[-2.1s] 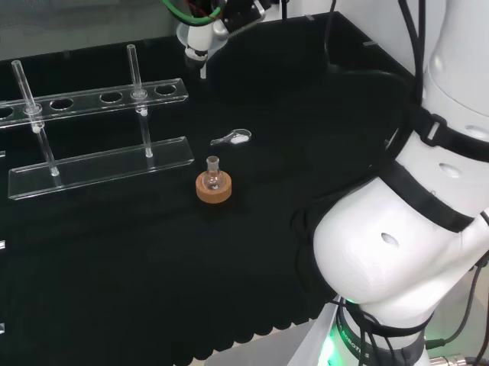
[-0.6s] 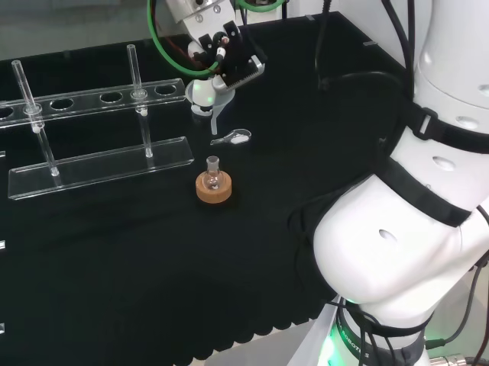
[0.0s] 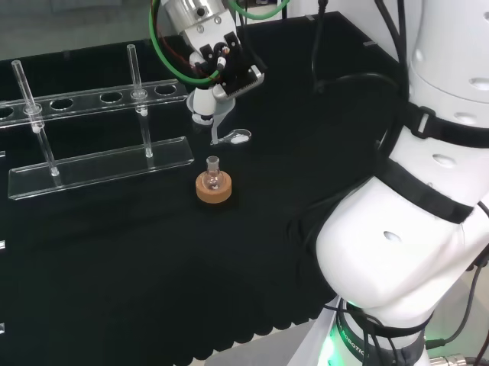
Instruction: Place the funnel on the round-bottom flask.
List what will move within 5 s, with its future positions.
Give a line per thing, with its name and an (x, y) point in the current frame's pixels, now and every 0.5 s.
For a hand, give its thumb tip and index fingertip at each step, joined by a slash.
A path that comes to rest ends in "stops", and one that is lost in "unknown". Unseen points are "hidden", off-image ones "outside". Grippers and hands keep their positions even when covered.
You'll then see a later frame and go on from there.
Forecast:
translucent plastic funnel: (212, 109) (211, 124) (212, 126) (210, 125) (208, 125) (206, 127) (208, 129) (210, 131) (209, 134) (209, 137) (208, 140)
five-fingered robot hand: (201, 129)/(219, 101) (200, 141)/(219, 114) (202, 143)/(220, 117) (200, 141)/(218, 116) (198, 143)/(217, 117) (196, 145)/(215, 119) (198, 146)/(217, 120) (200, 147)/(218, 122) (199, 150)/(218, 125) (199, 153)/(217, 128) (198, 156)/(216, 130)

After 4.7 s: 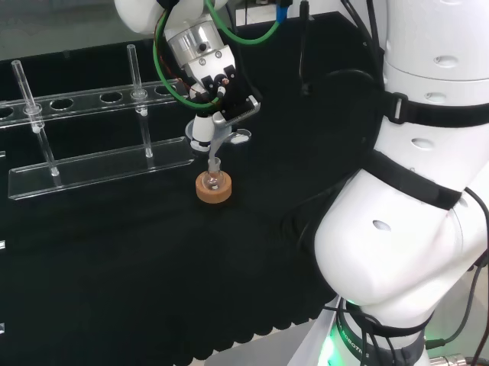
five-fingered robot hand: (199, 154)/(217, 129) (198, 157)/(216, 131) (197, 159)/(215, 133) (198, 159)/(215, 133) (199, 157)/(217, 132) (202, 156)/(219, 131) (201, 158)/(218, 133) (201, 159)/(218, 134) (199, 158)/(219, 134) (196, 156)/(222, 133) (191, 154)/(227, 130)

